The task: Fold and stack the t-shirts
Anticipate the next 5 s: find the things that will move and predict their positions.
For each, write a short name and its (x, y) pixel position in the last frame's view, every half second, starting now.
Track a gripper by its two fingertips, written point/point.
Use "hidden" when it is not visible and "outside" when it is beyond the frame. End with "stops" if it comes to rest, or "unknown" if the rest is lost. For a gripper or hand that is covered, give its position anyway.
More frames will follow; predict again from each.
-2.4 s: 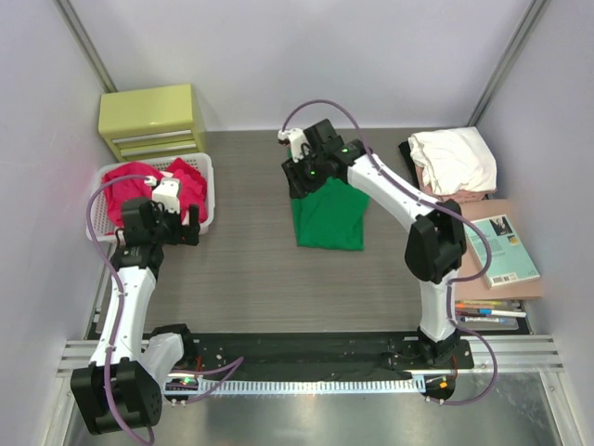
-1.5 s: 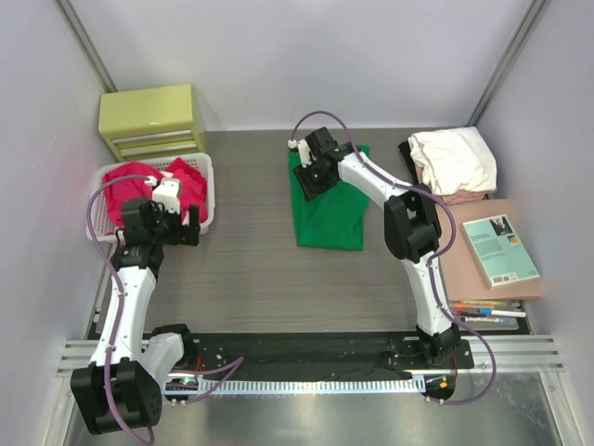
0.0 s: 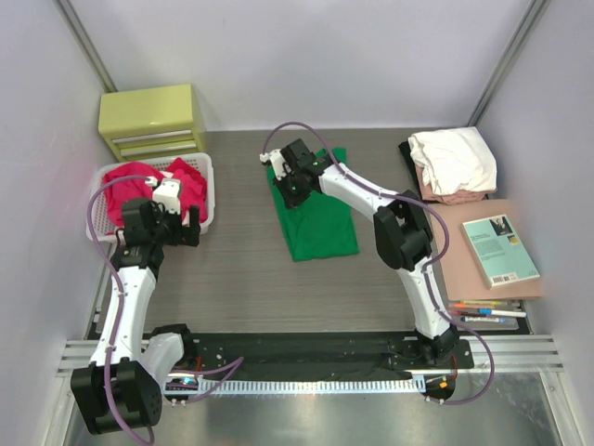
robot's left gripper: (166, 222)/(199, 227) (166, 222)/(199, 227) (185, 223)/(215, 231) (249, 243)/(261, 244) (273, 246)/(272, 248) (264, 265)/(273, 264) (252, 253)/(273, 263) (237, 220)/(263, 234) (188, 173)/(222, 185) (156, 195)/(192, 202) (157, 195)/(193, 201)
robot's right gripper: (289, 206)/(289, 206) (285, 215)/(300, 201) (357, 195)/(381, 179) (362, 233)/(383, 220) (354, 238)/(367, 233) (356, 237)/(368, 231) (366, 233)/(382, 224) (382, 223)/(387, 220) (344, 213)/(344, 213) (303, 198)/(320, 183) (297, 211)/(316, 192)

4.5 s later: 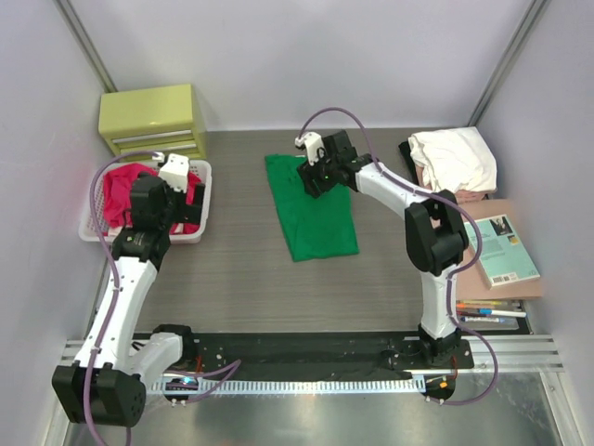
green t-shirt: (313, 203) (313, 203) (314, 203) (315, 224) (313, 228) stops
robot's left gripper: (158, 195)/(195, 202) (156, 195)/(193, 201) (157, 194)/(193, 201) (158, 195)/(194, 202) (159, 195)/(195, 202) (173, 207)/(207, 216) (244, 244)/(264, 256) (267, 260)/(279, 260) (270, 264)/(283, 259) (282, 252)/(297, 250) (282, 262)/(298, 261)
robot's right gripper: (305, 193)/(319, 180) (296, 208)/(315, 189) (299, 214)/(319, 197) (299, 237)/(318, 218) (299, 240)/(319, 220) (331, 172)/(364, 151) (380, 218)/(410, 202) (363, 256)/(379, 242) (365, 254)/(379, 245) stops

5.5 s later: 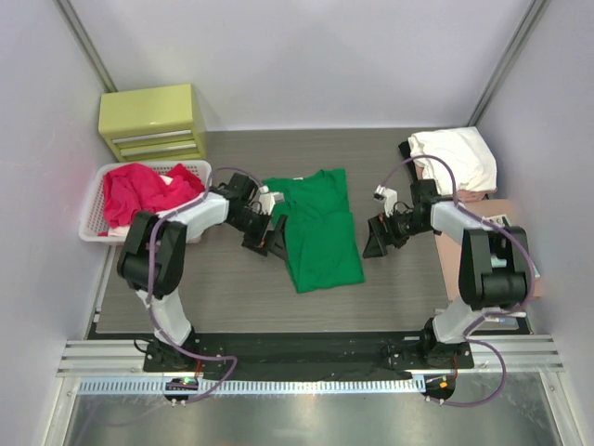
robot's left gripper: (268, 254)/(287, 257) (207, 202)/(237, 210) (179, 206)/(211, 211) (169, 204)/(202, 207) (168, 205)/(200, 207) (167, 205)/(200, 207) (166, 204)/(199, 206) (167, 204)/(200, 206) (168, 205)/(201, 207) stops
robot's right gripper: (363, 255)/(378, 244) (344, 268)/(355, 241) (323, 293)/(325, 261) (329, 291)/(330, 260) (328, 280)/(328, 280) (327, 296)/(327, 270) (316, 287)/(317, 275) (318, 284)/(318, 279) (329, 297)/(329, 271) (327, 282)/(327, 281) (326, 272)/(326, 272)

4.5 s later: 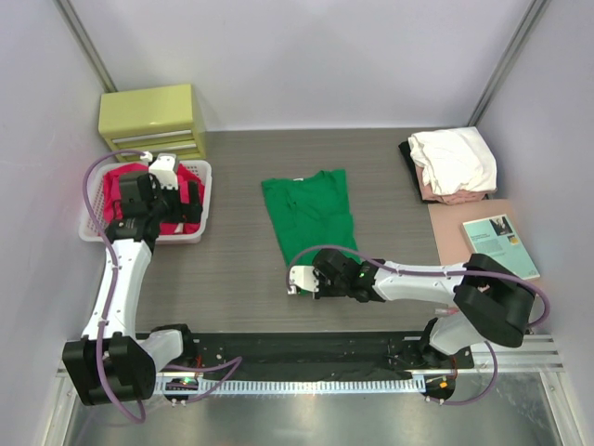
green t-shirt: (314, 230) (311, 228) (307, 219) (306, 208) (307, 204) (307, 200) (309, 194) stops
robot's left gripper: (169, 204)/(201, 207) (171, 208)/(203, 210) (175, 212)/(206, 215) (179, 220)/(210, 224) (182, 225)/(212, 230) (183, 226)/(212, 230) (185, 227)/(214, 231) (186, 228)/(215, 233) (191, 227)/(219, 233) (254, 185)/(277, 198) (281, 206)/(281, 206)
robot's right gripper: (327, 282)/(327, 281) (326, 272)/(326, 271) (317, 248)/(317, 247) (313, 209)/(313, 209) (309, 186)/(309, 186) (305, 170)/(305, 169) (308, 177)/(315, 156) (311, 182)/(323, 155) (375, 171)/(375, 171) (358, 198)/(358, 198) (336, 193)/(336, 193)

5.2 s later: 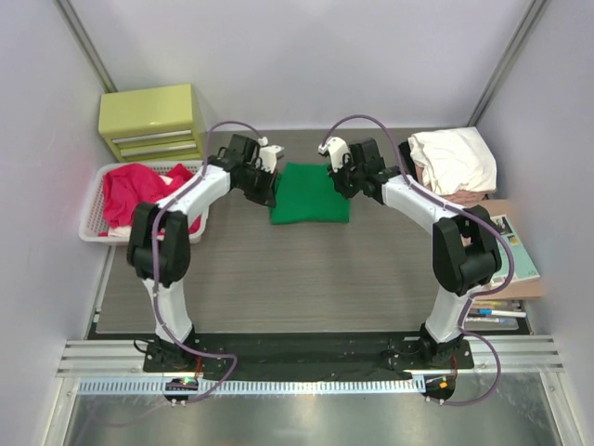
robot's left gripper: (275, 204)/(275, 204) (274, 184)/(274, 184) (285, 199)/(288, 200) (274, 184)/(298, 197) (280, 188)/(303, 201) (279, 197)/(302, 210) (278, 203)/(299, 215) (286, 205)/(287, 205) (290, 218)/(290, 218) (291, 217)/(291, 217) (271, 218)/(271, 218)
robot's right gripper: (335, 188)/(335, 188) (327, 190)/(327, 190) (327, 189)/(328, 187) (324, 197)/(345, 176) (317, 200)/(337, 181) (309, 207)/(329, 190) (319, 193)/(333, 181) (326, 184)/(326, 184) (323, 207)/(323, 207) (340, 208)/(340, 208) (353, 212)/(353, 212)

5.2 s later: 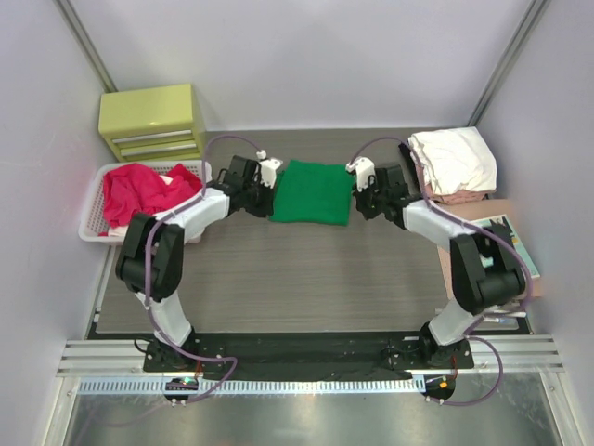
green t-shirt: (311, 192) (311, 192) (311, 192) (311, 192) (311, 192) (311, 192) (313, 192) (322, 194) stops
robot's left gripper: (273, 213)/(273, 213) (284, 173)/(284, 173) (276, 184)/(276, 184) (277, 173)/(277, 173) (288, 178)/(288, 178) (290, 191)/(290, 191) (269, 193)/(270, 193) (264, 198)/(264, 198) (259, 203)/(259, 203) (165, 181)/(191, 183) (128, 173)/(128, 173)
robot's right gripper: (358, 207)/(358, 207) (353, 168)/(353, 168) (343, 165)/(343, 165) (342, 173)/(342, 173) (340, 181)/(340, 181) (339, 187)/(339, 187) (346, 188)/(346, 188) (358, 195)/(358, 195) (370, 199)/(375, 196) (383, 209)/(407, 196) (393, 205)/(393, 205)

